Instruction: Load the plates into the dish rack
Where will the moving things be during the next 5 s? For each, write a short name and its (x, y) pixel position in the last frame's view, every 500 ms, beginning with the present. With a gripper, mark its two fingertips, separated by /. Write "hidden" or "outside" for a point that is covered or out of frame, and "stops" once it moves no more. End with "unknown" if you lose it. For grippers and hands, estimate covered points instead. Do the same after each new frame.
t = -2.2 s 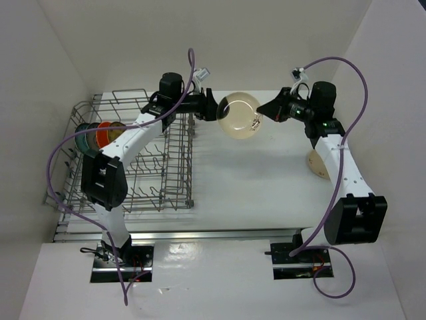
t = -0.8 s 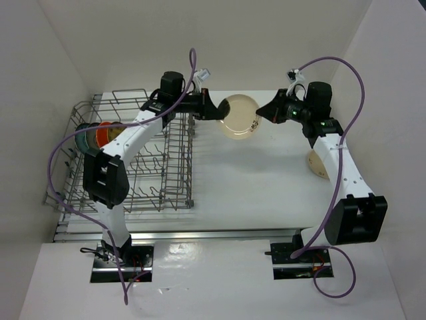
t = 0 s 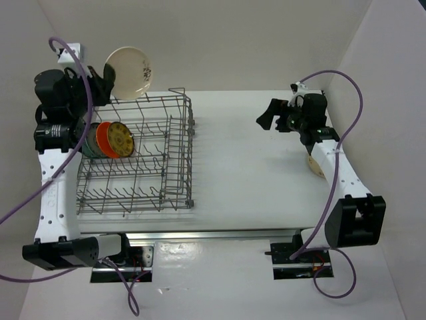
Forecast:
cream plate with dark patch: (128, 73) (128, 124) (119, 125) (122, 129) (128, 137) (130, 138) stops
beige plate with small motifs: (323, 164) (323, 164) (323, 164) (323, 164) (323, 164) (323, 164) (323, 164) (323, 164) (323, 163) (303, 150) (279, 118)
robot's left gripper: (113, 83)/(113, 83) (113, 127)/(113, 127) (105, 127)/(105, 127) (110, 131)/(110, 131) (118, 137)/(118, 137) (118, 140)/(122, 140) (113, 131)/(134, 132) (124, 103)/(149, 107) (132, 108)/(156, 113) (139, 109)/(161, 114) (182, 100)/(198, 111)
robot's right gripper: (257, 120)/(276, 121) (257, 126)/(275, 129) (258, 128)/(277, 131) (263, 127)/(282, 132) (280, 128)/(300, 136) (280, 131)/(300, 138) (286, 134)/(307, 142) (302, 148)/(322, 156) (307, 157)/(314, 159) (303, 151)/(304, 152) (269, 106)/(269, 107)

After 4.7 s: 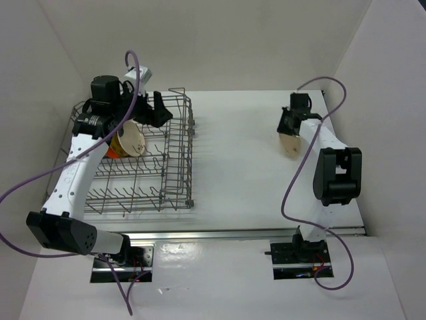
beige plate with small motifs: (290, 142) (272, 106) (258, 102) (250, 104) (252, 106) (231, 111) (188, 113) (145, 116) (131, 121) (134, 126) (138, 133)
robot's left gripper: (154, 108)/(173, 115) (206, 105)/(223, 118) (227, 120)/(245, 134) (229, 114)/(247, 124) (237, 115)/(237, 115) (217, 110)/(217, 110) (159, 93)/(159, 93) (111, 119)/(111, 119) (120, 138)/(120, 138) (122, 134)/(122, 134) (131, 142)/(131, 142)
robot's right gripper: (279, 131)/(280, 131) (271, 97)/(272, 98) (262, 93)/(262, 93) (258, 98)/(258, 99) (256, 101)/(256, 102) (255, 95)/(262, 110) (262, 92)/(278, 102) (252, 109)/(271, 116) (257, 115)/(277, 121) (258, 116)/(278, 123) (259, 119)/(279, 126)

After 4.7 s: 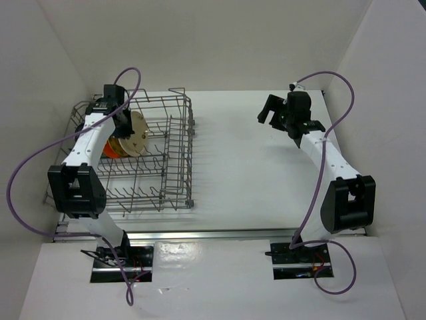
beige plate with small motifs: (136, 130) (139, 135) (141, 139) stops
robot's left gripper: (127, 137)/(127, 137) (133, 145)/(133, 145) (132, 146)/(141, 146) (131, 131)/(153, 133) (113, 120)/(139, 118) (151, 131)/(151, 131) (142, 131)/(142, 131) (132, 132)/(132, 132) (131, 130)/(135, 129) (128, 109)/(152, 110) (121, 117)/(145, 118)
robot's right gripper: (259, 116)/(279, 123) (258, 121)/(278, 128) (258, 122)/(278, 128) (258, 122)/(278, 129) (259, 118)/(279, 124) (257, 119)/(277, 125) (259, 121)/(279, 127) (259, 122)/(279, 128) (258, 124)/(278, 129) (258, 128)/(278, 133) (266, 113)/(287, 117)

